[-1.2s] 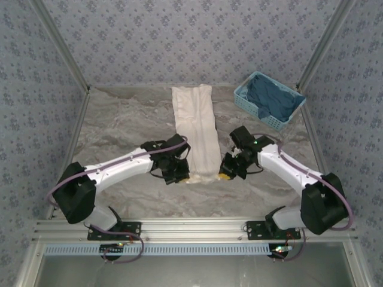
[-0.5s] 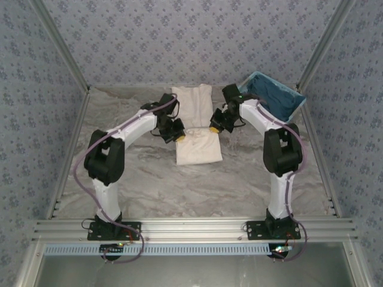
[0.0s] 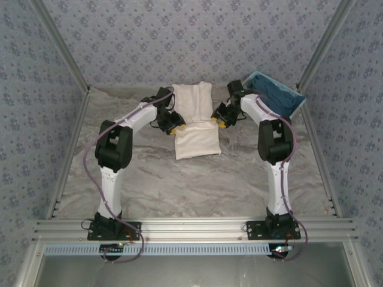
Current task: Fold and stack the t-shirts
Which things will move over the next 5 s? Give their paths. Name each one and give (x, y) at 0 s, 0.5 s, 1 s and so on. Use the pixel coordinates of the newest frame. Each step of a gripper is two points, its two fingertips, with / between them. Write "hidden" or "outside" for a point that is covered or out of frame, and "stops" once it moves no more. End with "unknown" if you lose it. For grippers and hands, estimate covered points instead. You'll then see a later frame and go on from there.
white t-shirt with black print: (195, 121) (195, 121) (195, 121) (195, 121) (197, 125) (200, 131) (202, 138) (202, 139) (202, 141) (200, 141) (198, 141)
robot's left gripper: (176, 132)/(183, 127) (167, 149)/(173, 143) (178, 161)/(184, 154) (174, 165)/(181, 157) (174, 166)/(179, 159) (178, 161)/(178, 161) (177, 168)/(177, 168) (179, 160)/(179, 160) (189, 122)/(189, 122) (178, 129)/(186, 121) (195, 126)/(202, 121)
robot's right gripper: (213, 120)/(219, 125) (220, 138)/(228, 144) (215, 150)/(222, 156) (216, 152)/(216, 153) (216, 159)/(216, 159) (216, 164)/(217, 164) (218, 176)/(218, 176) (218, 169)/(219, 169) (224, 134)/(224, 134) (229, 122)/(235, 128) (222, 133)/(226, 135)

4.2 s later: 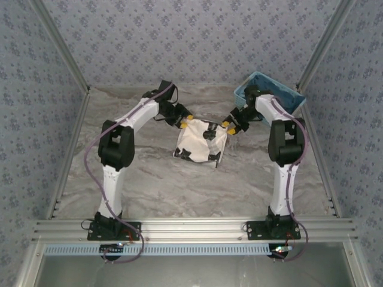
white t-shirt with black print: (202, 141) (199, 141) (197, 141) (190, 139) (185, 137) (181, 136) (172, 132) (163, 129) (122, 117) (109, 114) (111, 114)
robot's left gripper: (187, 125)/(191, 119) (183, 130)/(191, 123) (191, 129)/(197, 124) (167, 132)/(173, 127) (169, 130)/(176, 123) (190, 163)/(197, 153) (202, 160)/(204, 148) (184, 144)/(184, 143) (136, 131)/(136, 130) (121, 128)/(121, 127) (107, 131)/(114, 113)
robot's right gripper: (223, 127)/(227, 132) (230, 125)/(237, 131) (220, 136)/(222, 138) (213, 130)/(216, 133) (200, 142)/(201, 143) (206, 133)/(210, 137) (208, 124)/(213, 130) (208, 133)/(214, 138) (204, 135)/(210, 140) (201, 134)/(207, 139) (201, 128)/(215, 139)

